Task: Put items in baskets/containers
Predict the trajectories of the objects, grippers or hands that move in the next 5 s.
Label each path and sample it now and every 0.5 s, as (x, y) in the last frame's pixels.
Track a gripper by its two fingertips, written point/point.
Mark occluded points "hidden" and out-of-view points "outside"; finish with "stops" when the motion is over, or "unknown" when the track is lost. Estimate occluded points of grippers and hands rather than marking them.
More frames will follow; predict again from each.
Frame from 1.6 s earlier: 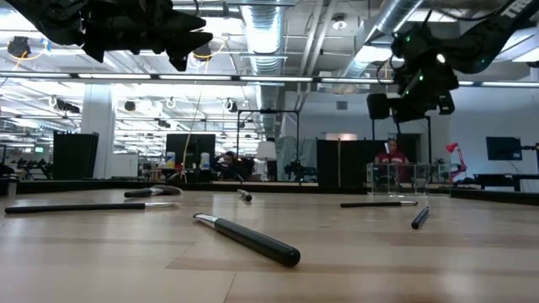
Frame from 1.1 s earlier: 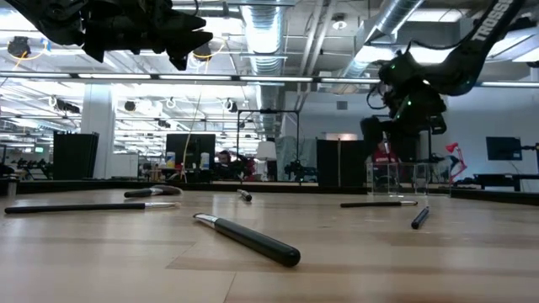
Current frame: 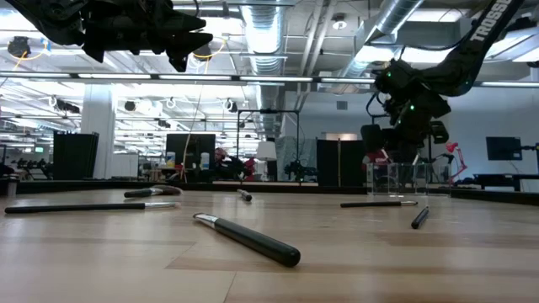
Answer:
large fluffy powder brush: (153, 191) (153, 191) (153, 191) (153, 191) (153, 191) (153, 191) (153, 191) (153, 191) (182, 155) (217, 110) (246, 64)
robot's left gripper: (211, 36)/(205, 25) (221, 51)/(215, 40) (229, 41)/(229, 34) (239, 65)/(241, 56) (227, 114)/(234, 110) (184, 144)/(193, 142) (152, 169)/(166, 168) (142, 189)/(156, 190) (140, 200)/(145, 201) (192, 152)/(194, 151) (251, 54)/(251, 50)
robot's right gripper: (388, 153)/(395, 152) (367, 112)/(374, 113) (347, 105)/(352, 106) (340, 102)/(343, 104) (343, 88)/(346, 90) (345, 45)/(348, 48) (323, 43)/(326, 45) (310, 40)/(313, 42) (307, 39)/(309, 41) (309, 65)/(312, 68) (305, 41)/(303, 46)

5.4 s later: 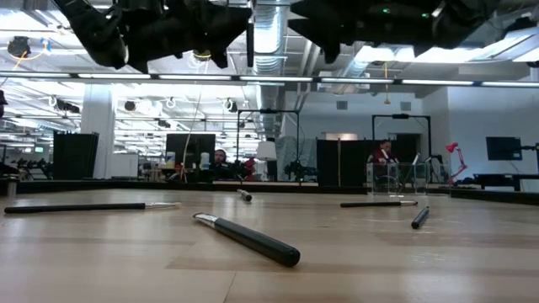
large fluffy powder brush: (251, 23) (267, 30) (267, 28) (268, 20) (271, 22) (273, 26) (272, 34) (316, 63) (371, 96) (415, 125) (430, 135)
robot's left gripper: (253, 18)/(252, 14) (269, 26)/(268, 22) (269, 22)/(268, 19) (274, 9)/(272, 5) (276, 15)/(275, 12) (277, 15)/(276, 11) (278, 30)/(277, 24) (249, 55)/(252, 46) (242, 75)/(245, 66) (240, 83)/(242, 74) (239, 86)/(241, 78)
robot's right gripper: (289, 10)/(287, 23) (269, 35)/(268, 47) (271, 26)/(268, 38) (270, 24)/(268, 35) (270, 21)/(268, 31) (269, 23)/(267, 30) (268, 31)/(268, 33) (286, 65)/(287, 67) (361, 112)/(363, 113) (411, 130)/(415, 130) (430, 133)/(434, 133)

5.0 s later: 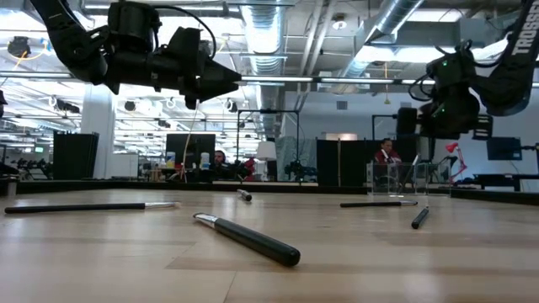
large fluffy powder brush: (430, 135) (427, 143) (430, 158) (430, 162) (431, 163) (434, 167) stops
robot's left gripper: (239, 86)/(241, 78) (240, 83)/(242, 75) (238, 63)/(239, 53) (239, 64)/(239, 53) (239, 63)/(239, 52) (239, 64)/(239, 53) (239, 66)/(239, 56) (239, 71)/(239, 61) (233, 95)/(236, 87) (232, 113)/(236, 105) (230, 143)/(240, 135)
robot's right gripper: (430, 133)/(434, 133) (424, 137)/(427, 138) (416, 145)/(420, 145) (413, 147)/(417, 147) (409, 148)/(416, 147) (409, 141)/(426, 138) (392, 98)/(409, 98) (359, 117)/(371, 121) (355, 112)/(362, 120) (369, 116)/(376, 121) (364, 146)/(371, 145)

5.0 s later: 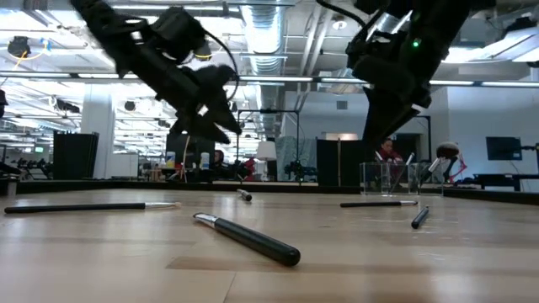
medium black makeup brush: (244, 195) (244, 195) (244, 195) (244, 195) (244, 195) (252, 195) (258, 195) stops
robot's left gripper: (230, 143)/(240, 135) (223, 175)/(240, 169) (215, 168)/(233, 164) (224, 176)/(244, 174) (226, 182)/(247, 181) (223, 191)/(243, 191) (232, 193)/(252, 190) (239, 193)/(260, 188) (237, 192)/(258, 189) (242, 192)/(264, 188) (235, 203)/(255, 202)
robot's right gripper: (364, 146)/(371, 145) (358, 127)/(364, 121) (338, 119)/(345, 114) (339, 134)/(343, 128) (346, 146)/(350, 139) (340, 135)/(344, 129) (343, 139)/(347, 133) stops

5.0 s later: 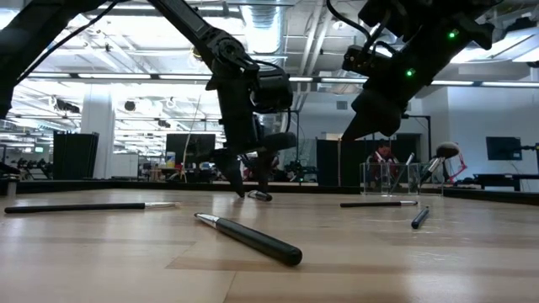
medium black makeup brush: (259, 196) (224, 194) (235, 181) (248, 118) (256, 73) (254, 59) (254, 57) (255, 53) (255, 57) (256, 65) (267, 75)
robot's left gripper: (235, 203)/(255, 202) (230, 198)/(235, 198) (244, 179)/(246, 179) (271, 105)/(271, 103) (260, 53)/(259, 51) (258, 40)/(257, 38) (256, 39)/(255, 37) (257, 38)/(256, 36) (258, 37)/(257, 35) (259, 44)/(258, 42) (257, 63)/(255, 54)
robot's right gripper: (343, 141)/(346, 135) (343, 141)/(346, 135) (337, 142)/(340, 136) (299, 108)/(300, 110) (283, 50)/(283, 64) (241, 58)/(247, 71) (246, 43)/(249, 53) (245, 47)/(247, 57) (245, 51)/(247, 60) (247, 59)/(248, 61) (259, 73)/(261, 74)

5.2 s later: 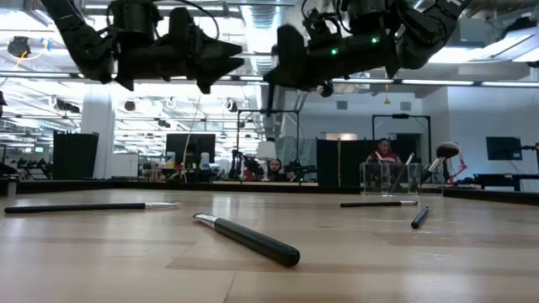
medium black makeup brush: (273, 79) (357, 95) (411, 117) (418, 146) (419, 162) (417, 167) (415, 172) stops
robot's left gripper: (244, 60)/(241, 50) (232, 57)/(229, 46) (232, 57)/(229, 46) (232, 57)/(229, 46) (232, 60)/(230, 49) (232, 63)/(230, 51) (232, 63)/(230, 52) (232, 65)/(230, 55) (233, 72)/(231, 62) (238, 69)/(236, 60) (236, 75)/(238, 65)
robot's right gripper: (266, 80)/(268, 81) (361, 98)/(364, 98) (411, 117)/(415, 117) (421, 144)/(426, 144) (419, 148)/(424, 148) (410, 147)/(424, 147) (401, 107)/(411, 107) (364, 99)/(371, 100) (349, 117)/(354, 119) (330, 136)/(335, 138) (314, 78)/(318, 82)

